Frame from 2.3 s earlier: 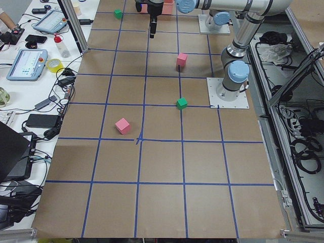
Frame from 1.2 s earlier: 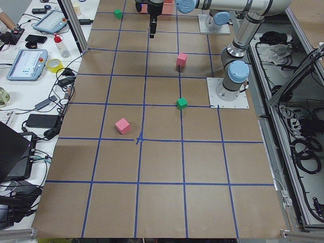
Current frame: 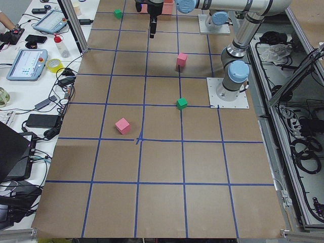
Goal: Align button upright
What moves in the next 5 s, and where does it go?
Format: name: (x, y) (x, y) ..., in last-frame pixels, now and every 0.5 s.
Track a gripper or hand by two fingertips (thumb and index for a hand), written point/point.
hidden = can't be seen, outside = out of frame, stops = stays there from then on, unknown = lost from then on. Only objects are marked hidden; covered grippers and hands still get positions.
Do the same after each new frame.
robot's right gripper: outside outside outside outside outside (153, 1)/outside (154, 4)/outside (155, 6)/(157, 0) (156, 6)/(157, 3) outside outside

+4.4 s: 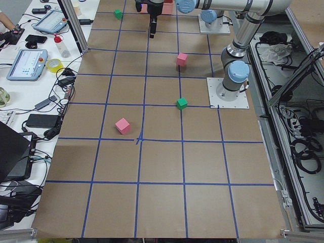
robot's right gripper: outside outside outside outside (160, 2)/outside (161, 2)/outside outside outside stops

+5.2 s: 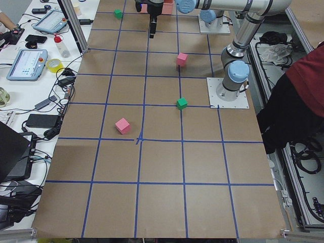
yellow push button with black base: hidden hidden hidden hidden hidden hidden hidden (129, 33) (132, 42) (135, 51) (136, 52)
robot's right gripper: (149, 1)/outside (150, 3)/outside (150, 2)/outside outside outside outside (136, 12)/(137, 9) (129, 35)/(130, 32) (128, 48)/(130, 46) (132, 49)/(134, 45) (135, 38)/(139, 32)

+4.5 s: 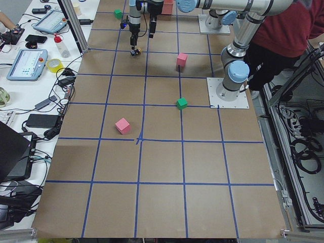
yellow push button with black base: (136, 52) (136, 52) (136, 52) (136, 52) (136, 52) (136, 52) (136, 52) (136, 52) (136, 51) (137, 47) (137, 43)
robot's left gripper: (151, 38)/(151, 28) (145, 37)/(145, 28) (138, 44)/(139, 35) (140, 47)/(138, 37) (143, 48)/(139, 39) (142, 49)/(137, 41) (141, 53)/(135, 45) (141, 55)/(136, 48) (140, 55)/(137, 50) (138, 49)/(137, 45) (139, 43)/(136, 40)
robot's right gripper: (133, 48)/(135, 44) (136, 36)/(139, 31) (143, 13)/(143, 6) (150, 5)/outside (151, 0)/outside outside outside outside outside stops

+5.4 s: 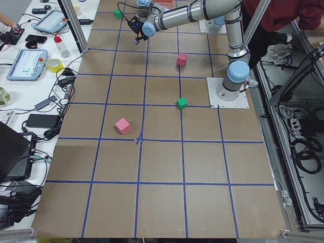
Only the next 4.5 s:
yellow push button with black base: (138, 40) hidden hidden hidden (146, 45) stops
hand on the right: outside outside outside outside (281, 26)/(280, 30) (272, 34)/(270, 38) (255, 46)/(254, 50) (262, 68)/(261, 72) (281, 95)/(278, 98) (283, 112)/(279, 114)
robot's left gripper: (142, 40)/(139, 37) (147, 40)/(143, 38) (150, 45)/(146, 42) (152, 45)/(147, 42) (149, 44)/(140, 37) (143, 34)/(135, 26) (143, 28)/(142, 19) (150, 31)/(152, 21) (152, 34)/(155, 25) (151, 36)/(153, 27)

